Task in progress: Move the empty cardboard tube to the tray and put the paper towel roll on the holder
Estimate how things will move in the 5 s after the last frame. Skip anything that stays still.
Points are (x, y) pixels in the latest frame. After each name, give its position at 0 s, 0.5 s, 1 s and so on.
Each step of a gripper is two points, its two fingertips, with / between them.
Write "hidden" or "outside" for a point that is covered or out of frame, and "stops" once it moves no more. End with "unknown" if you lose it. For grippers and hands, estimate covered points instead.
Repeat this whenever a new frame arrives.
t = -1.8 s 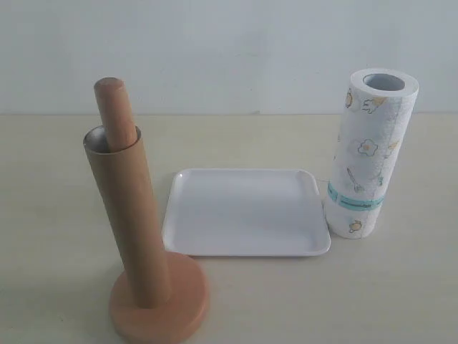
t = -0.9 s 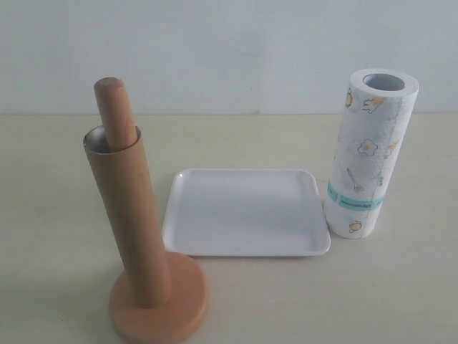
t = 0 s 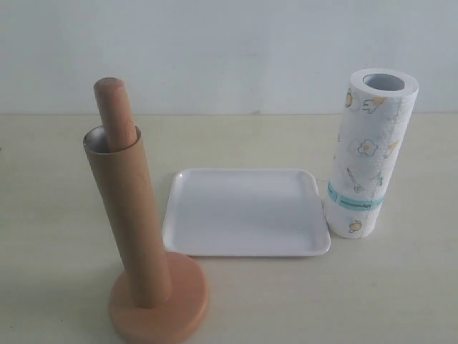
robot's left gripper: outside (62, 225)/(65, 227) (60, 213)/(97, 255) (77, 220)/(110, 255) (81, 216)/(117, 256) (92, 192)/(133, 241) (99, 191)/(138, 237) (116, 197)/(149, 242) (127, 207)/(142, 230) (128, 210)/(144, 233) (123, 202)/(152, 250)

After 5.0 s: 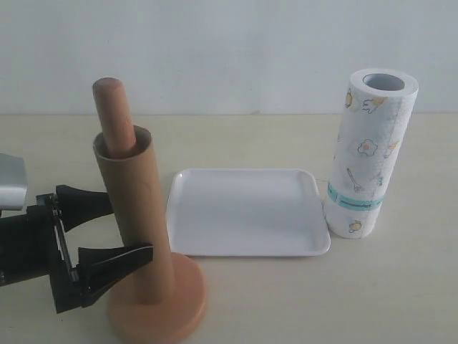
brown cardboard tube: (140, 216) (137, 216) (135, 215) (126, 197) (87, 114) (45, 37) (12, 4) hidden (0, 0) (0, 0) hidden
robot's left gripper: (123, 202)/(152, 250) (148, 193)/(177, 247) (154, 201)/(170, 232) (150, 188)/(167, 214) (121, 111)/(141, 141) outside/(95, 8) outside outside stops

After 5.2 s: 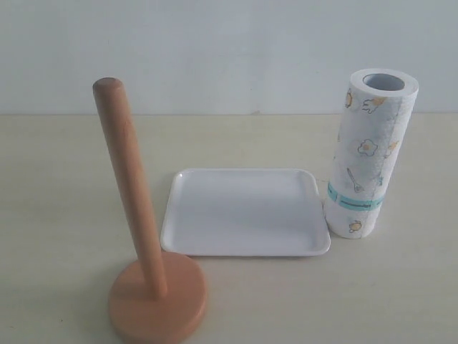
brown cardboard tube: hidden hidden (129, 0) (205, 24) (218, 80) (221, 115) (211, 138) (214, 153) (217, 169) (230, 181) (238, 187)
robot's left gripper: outside outside outside (203, 3)/(218, 48) (219, 60)/(229, 99) (226, 95)/(234, 132) (216, 122)/(221, 157) (211, 140)/(217, 175) (214, 155)/(219, 190) (231, 164)/(237, 199) (241, 166)/(247, 200)

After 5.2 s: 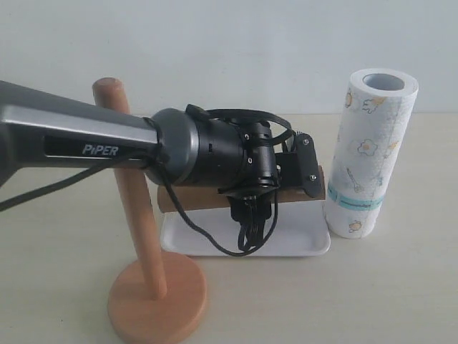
brown cardboard tube: (241, 190) (245, 202) (243, 203) (241, 204) (238, 201) (236, 199) (235, 204) stops
robot's left gripper: (244, 173)/(249, 206) (249, 186)/(253, 219) (250, 190)/(254, 222) (242, 190)/(245, 223) (241, 184)/(244, 225) (239, 181)/(242, 224) (254, 161)/(258, 208) (256, 109)/(262, 156) outside outside outside

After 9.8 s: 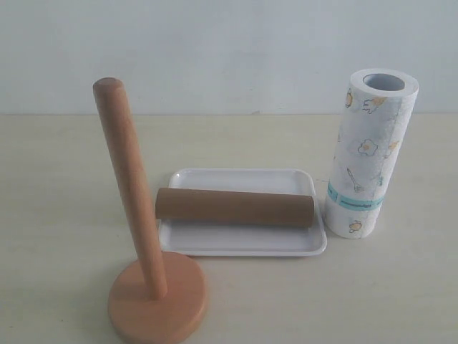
printed white paper towel roll: (369, 153) (369, 153) (369, 153) (369, 153) (369, 153) (367, 152) (365, 143) (376, 107) (319, 0) (122, 0) (113, 4)
robot's right gripper: outside (457, 183)/(457, 183) (397, 160)/(397, 160) (362, 160)/(428, 150) (358, 156)/(432, 140) (330, 157)/(394, 147) (333, 161)/(378, 155) (338, 144)/(385, 137) outside outside outside

